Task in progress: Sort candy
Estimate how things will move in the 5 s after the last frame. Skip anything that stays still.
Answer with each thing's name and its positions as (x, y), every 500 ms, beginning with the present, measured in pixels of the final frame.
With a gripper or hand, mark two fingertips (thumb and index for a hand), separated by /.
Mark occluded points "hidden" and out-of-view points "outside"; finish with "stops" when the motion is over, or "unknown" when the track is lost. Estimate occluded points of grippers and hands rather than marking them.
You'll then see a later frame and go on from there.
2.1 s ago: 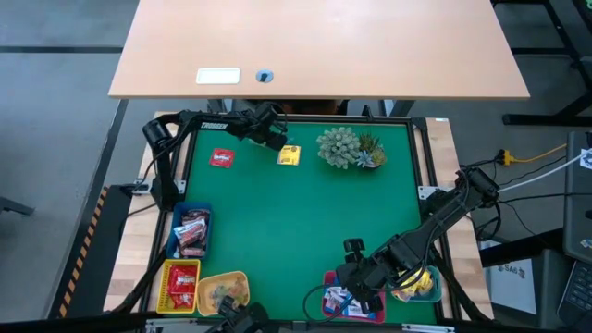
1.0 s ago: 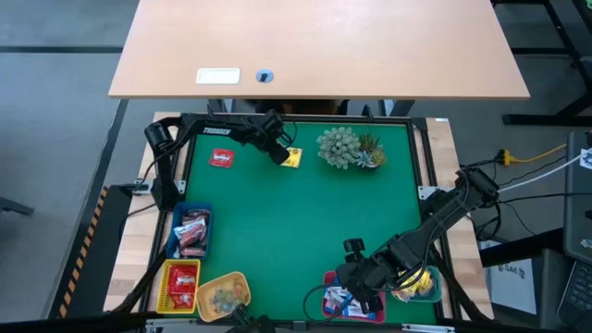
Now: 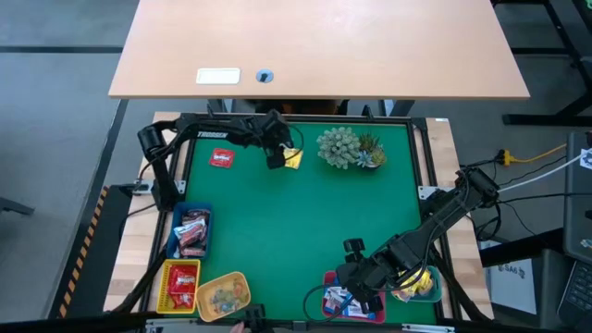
hand on the left: (243, 324)/(238, 328) (245, 320)/(240, 325) (245, 322)/(252, 329) (245, 327)/(252, 331) outside outside outside outside outside outside outside
robot's left gripper: (284, 140)/(286, 148) (285, 142)/(286, 150) (284, 144)/(285, 151) (286, 149)/(287, 153) (293, 161)/(294, 164) (270, 234)/(269, 238) (238, 281)/(237, 285) (223, 283)/(224, 287) (219, 283)/(221, 293) (233, 269)/(235, 282) (246, 255)/(248, 268)
robot's right gripper: (348, 289)/(344, 274) (348, 289)/(344, 274) (348, 289)/(344, 274) (348, 289)/(344, 274) (348, 289)/(344, 274) (347, 290)/(343, 275) (346, 290)/(343, 276) (346, 290)/(343, 276) (346, 290)/(343, 276) (337, 278)/(335, 263) (303, 222)/(305, 209)

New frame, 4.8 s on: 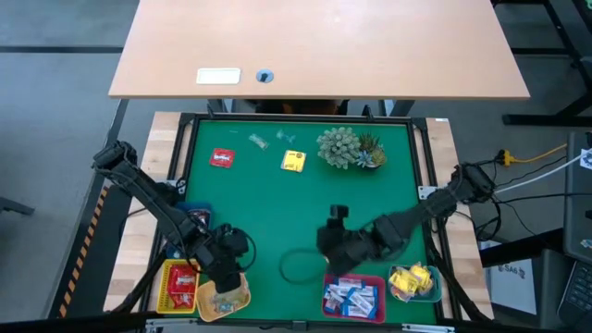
yellow candy packet: (293, 161) (293, 161) (293, 161) (293, 161) (292, 162) (291, 170) (290, 193) hidden (380, 285) (392, 281) (401, 278)
robot's right gripper: (318, 246)/(319, 232) (291, 186)/(294, 173) (290, 165)/(295, 155) (293, 169)/(297, 160) (292, 176)/(296, 167) (293, 176)/(294, 174) (295, 196)/(296, 195) (324, 250)/(323, 248) (371, 295)/(370, 293) (412, 288)/(412, 286) (424, 289)/(424, 286)

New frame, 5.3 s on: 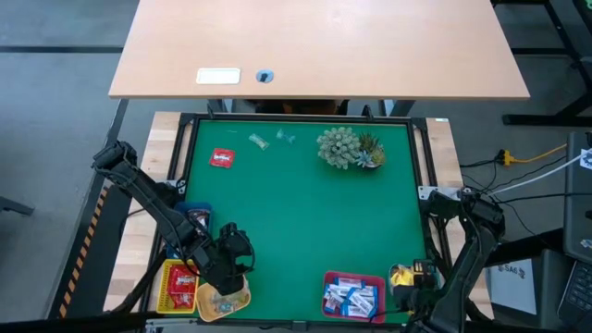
robot's left gripper: (253, 257)/(254, 270) (253, 257)/(254, 270) (257, 250)/(259, 263) (263, 211)/(267, 222) (230, 164)/(237, 173) (224, 157)/(234, 163) (225, 162)/(235, 166) (223, 163)/(231, 166) (226, 164)/(227, 165) (236, 166)/(236, 166) (250, 188)/(250, 188)
robot's right gripper: (424, 292)/(424, 283) (427, 295)/(426, 282) (415, 301)/(414, 288) (393, 292)/(392, 279) (389, 291)/(388, 277) (385, 299)/(384, 285) stops

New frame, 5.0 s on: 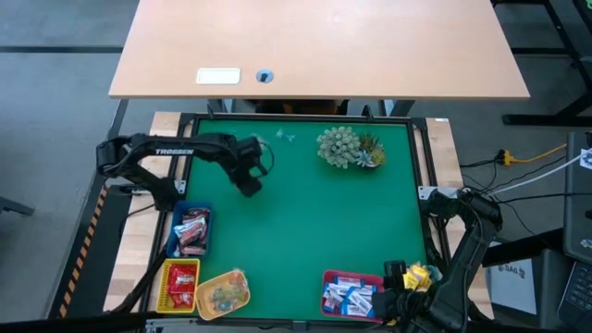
robot's left gripper: (250, 188)/(250, 188) (242, 245)/(242, 245) (198, 287)/(198, 287) (178, 296)/(178, 296) (173, 286)/(173, 286) (174, 285)/(174, 286) (183, 281)/(187, 289) (226, 262)/(232, 273) (266, 205)/(270, 217) (266, 156)/(268, 169) (259, 139)/(261, 151)
robot's right gripper: (382, 300)/(380, 286) (379, 304)/(378, 290) (374, 303)/(373, 289) (368, 301)/(367, 287) (368, 301)/(367, 287) (368, 301)/(367, 287) (368, 301)/(367, 287) (368, 301)/(367, 287) (369, 301)/(367, 287) (369, 301)/(367, 287) (363, 295)/(362, 281)

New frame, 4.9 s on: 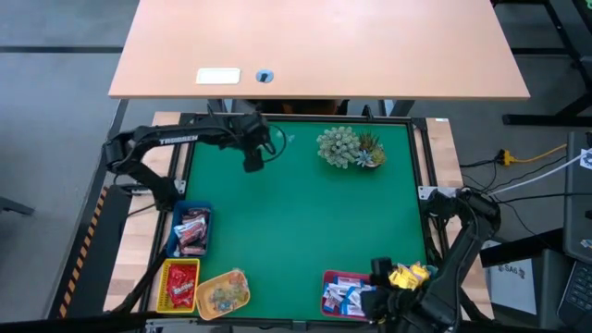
green candy in clear wrapper: hidden (258, 142) hidden hidden hidden hidden hidden (288, 207) hidden hidden hidden
robot's left gripper: (258, 139)/(261, 151) (262, 134)/(262, 145) (262, 140)/(262, 150) (263, 144)/(264, 153) (262, 152)/(262, 158) (263, 155)/(263, 156) (278, 157)/(278, 157) (287, 203)/(287, 203) (255, 280)/(255, 280) (236, 299)/(236, 299) (237, 289)/(236, 298)
robot's right gripper: (364, 296)/(363, 282) (356, 298)/(356, 284) stops

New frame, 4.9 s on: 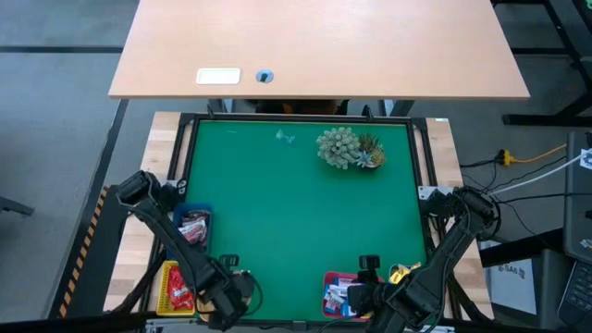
robot's left gripper: (234, 293)/(233, 299) (243, 285)/(242, 296) (280, 240)/(278, 250) (298, 169)/(298, 179) (297, 123)/(300, 133) (291, 128)/(295, 136) (291, 134)/(295, 142) (290, 139)/(293, 144) (294, 144)/(294, 145) (298, 152)/(298, 152) (315, 164)/(315, 164)
robot's right gripper: (353, 296)/(352, 282) (353, 296)/(352, 282) (353, 296)/(352, 282) (353, 296)/(352, 282) (353, 296)/(352, 282) (352, 297)/(351, 283) (351, 298)/(351, 284) (351, 299)/(350, 285) (351, 299)/(350, 285) (366, 273)/(365, 258) (368, 228)/(367, 213)

